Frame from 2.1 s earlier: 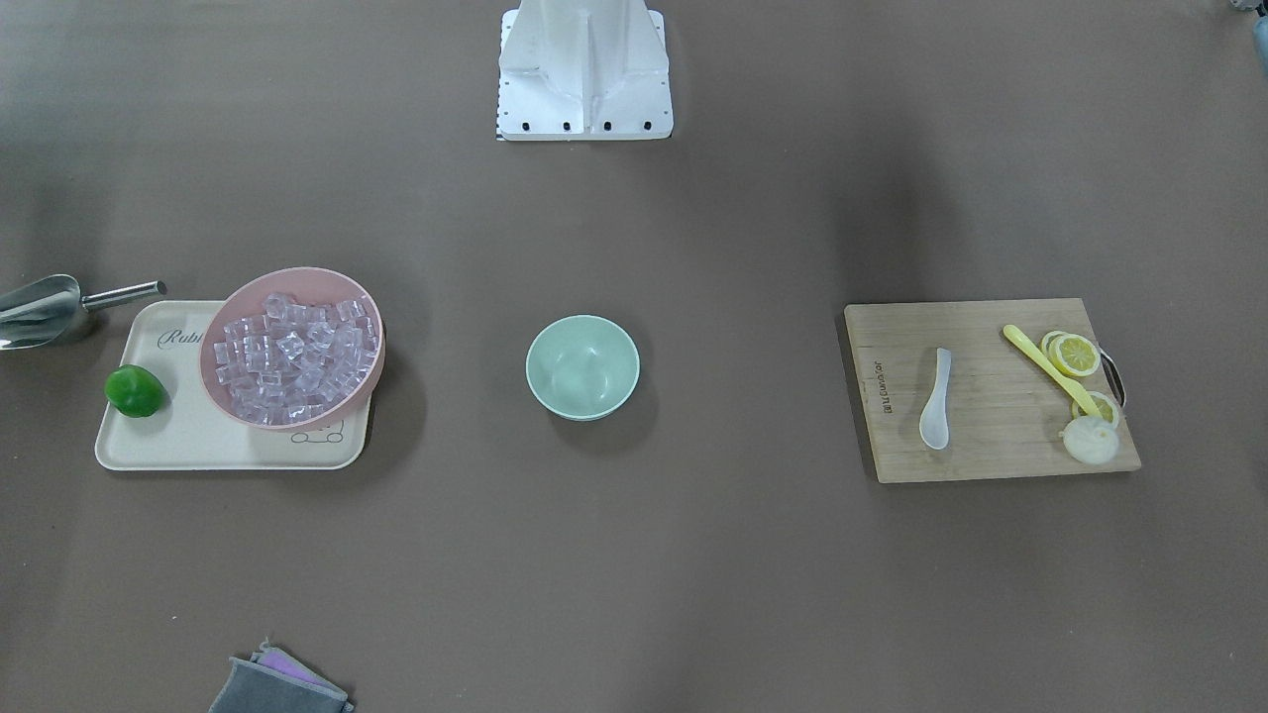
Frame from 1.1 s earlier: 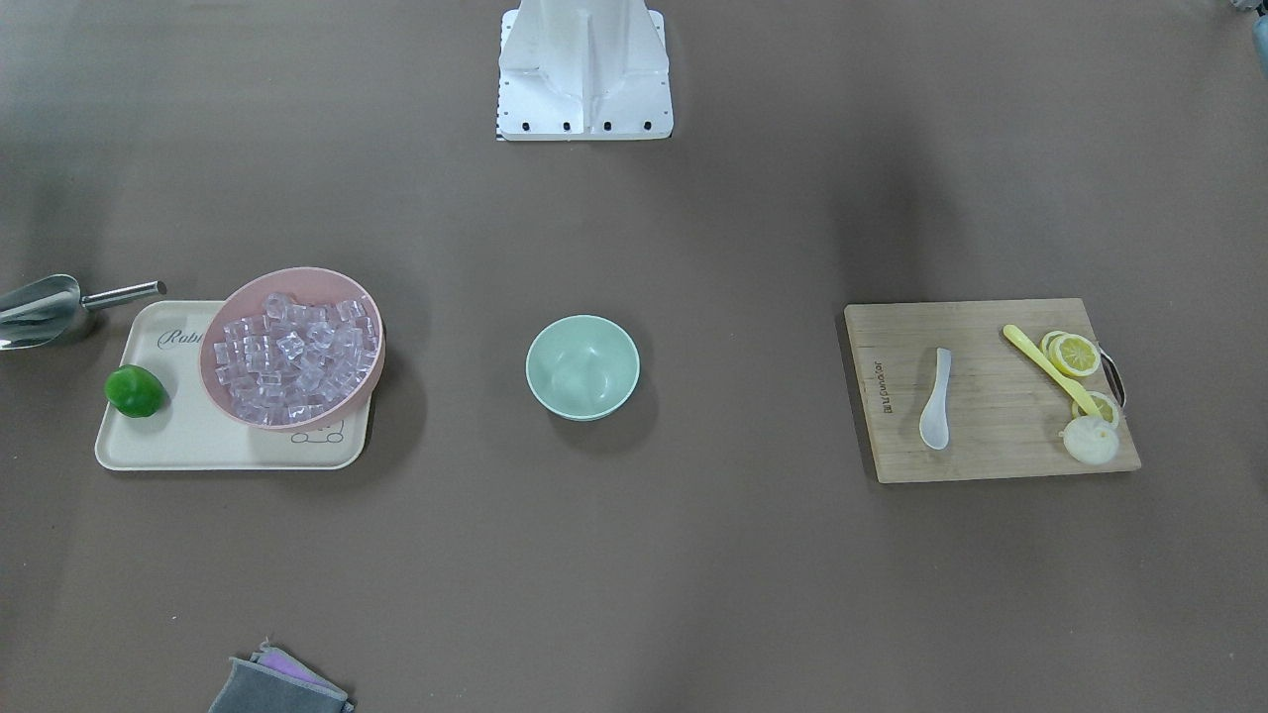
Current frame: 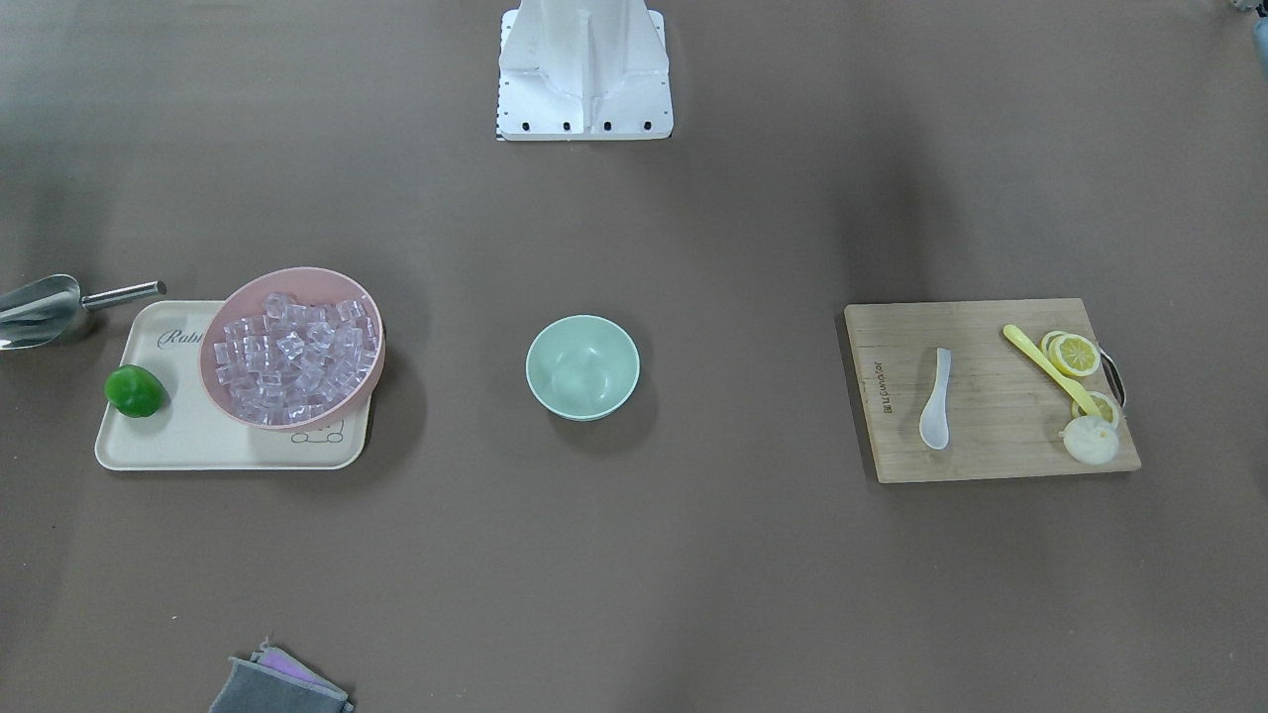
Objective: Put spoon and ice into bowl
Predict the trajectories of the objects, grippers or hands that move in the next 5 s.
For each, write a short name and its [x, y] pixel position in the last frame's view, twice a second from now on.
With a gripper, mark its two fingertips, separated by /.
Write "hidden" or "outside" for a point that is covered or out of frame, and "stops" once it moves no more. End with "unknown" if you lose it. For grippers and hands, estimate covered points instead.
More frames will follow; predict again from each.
white ceramic spoon: [935, 404] [935, 404] [935, 404] [935, 404] [935, 404] [935, 404] [935, 404] [935, 404] [934, 404] [926, 404] [908, 415]
robot's left gripper: outside outside outside outside outside/[1255, 312] [1132, 387]/[1049, 362] [985, 409]/[913, 385] [986, 396]/[922, 376] [961, 388]/[918, 374] [939, 385]/[915, 377] [930, 372]/[920, 368]

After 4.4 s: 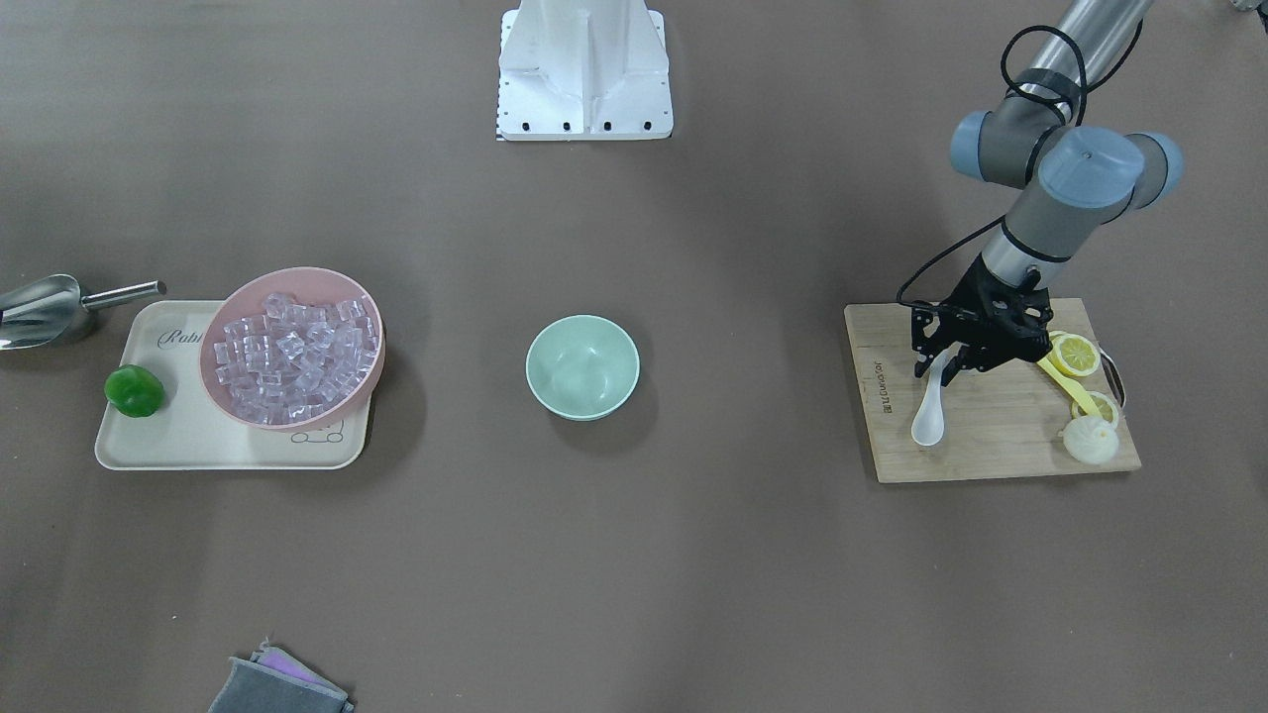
white ceramic spoon: [929, 402] [911, 413] [893, 424] [877, 434] [866, 440] stops
robot's left gripper: [942, 385]/[913, 375] [928, 373]/[917, 369] [916, 383]/[905, 379] [859, 396]/[848, 393] [857, 402]/[845, 399] [853, 402]/[842, 399] stops
robot's right gripper: outside outside [44, 327]/outside [235, 288]/[148, 322] [311, 308]/[238, 351] [333, 322]/[267, 375] [318, 333]/[259, 388] [327, 339]/[273, 393] [325, 329]/[269, 381] [322, 334]/[279, 374] [343, 324]/[300, 364]

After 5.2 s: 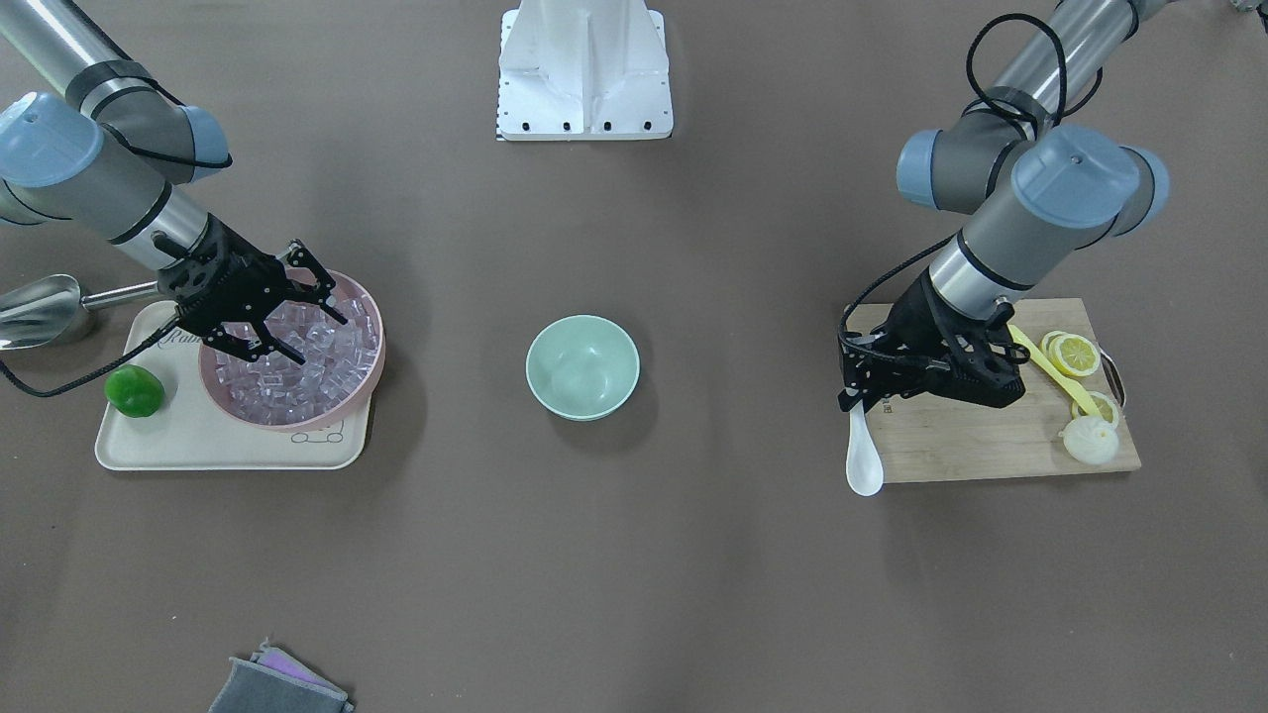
white ceramic spoon: [862, 450] [862, 450] [862, 450] [860, 451] [845, 446] [750, 410] [655, 373] [593, 351] [585, 351] stops
clear ice cube: [317, 335] [318, 335] [320, 333] [330, 316] [340, 301] [345, 304] [350, 307] [377, 309] [442, 309] [501, 315] [536, 351]
robot's left gripper: [854, 412]/[842, 410] [854, 412]/[842, 410] [854, 412]/[842, 410] [853, 414]/[842, 412] [845, 414]/[833, 411] [751, 390]/[739, 388] [631, 320]/[619, 318] [589, 318]/[575, 317] [652, 324]/[593, 317] [813, 339]/[731, 328] [888, 348]/[803, 338]
robot's right gripper: [346, 324]/[305, 362] [341, 328]/[310, 357] [340, 327]/[310, 355] [337, 335]/[324, 348] [358, 294]/[343, 306] [370, 285]/[352, 297] [364, 296]/[345, 307] [373, 309]/[353, 321] [419, 304]/[400, 315] [535, 324]/[516, 334] [593, 359]/[576, 367]

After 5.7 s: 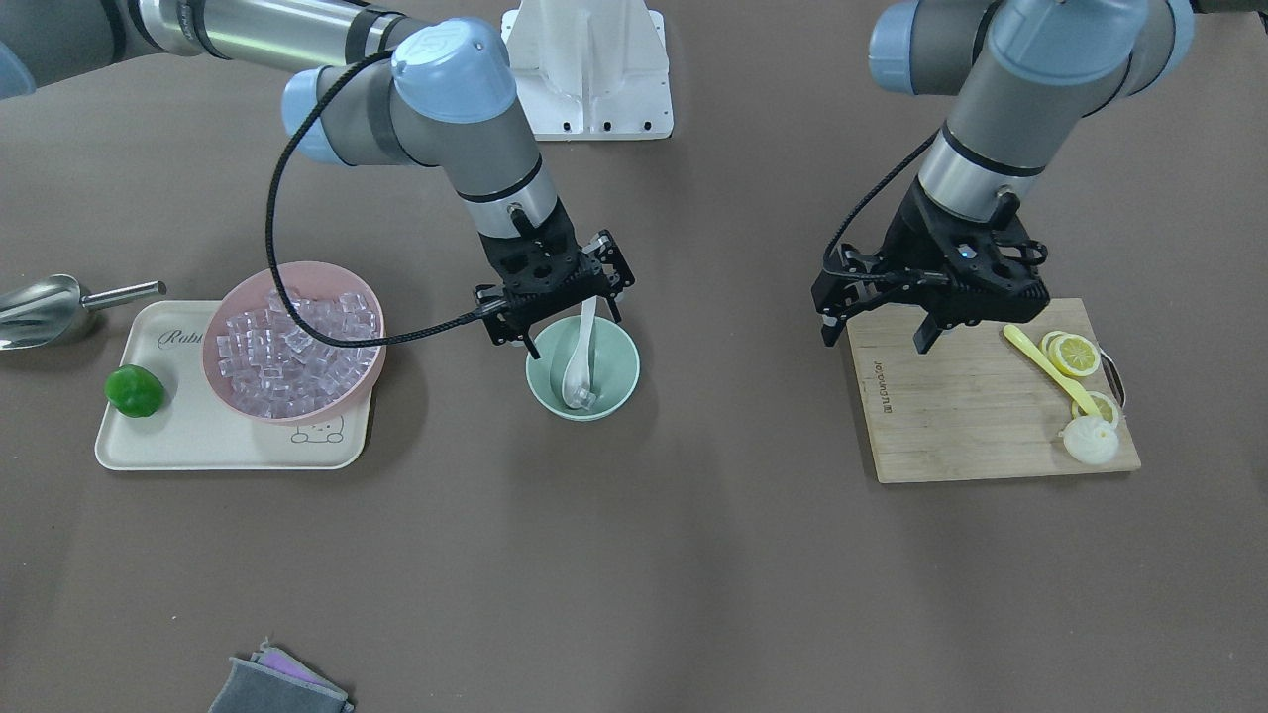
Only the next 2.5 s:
robot's left gripper: [919, 352]/[833, 345] [1130, 366]/[1038, 367] outside outside outside outside
robot's right gripper: [613, 328]/[538, 360] [347, 342]/[250, 370] outside outside outside outside

